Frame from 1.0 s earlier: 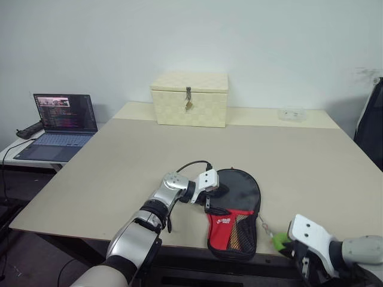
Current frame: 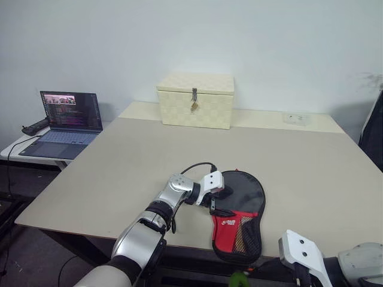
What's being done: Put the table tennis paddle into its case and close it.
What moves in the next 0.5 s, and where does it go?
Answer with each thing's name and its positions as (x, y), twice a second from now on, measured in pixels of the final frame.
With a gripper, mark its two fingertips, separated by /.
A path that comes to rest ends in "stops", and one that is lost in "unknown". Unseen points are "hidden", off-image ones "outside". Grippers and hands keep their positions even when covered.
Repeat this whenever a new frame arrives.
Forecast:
black and red paddle case: (239, 216) (228, 213)
green zipper pull charm: (239, 280) (239, 264)
left gripper: (233, 191)/(236, 215) (211, 175)/(218, 197)
right gripper: (253, 270)/(248, 276) (260, 197)/(254, 209)

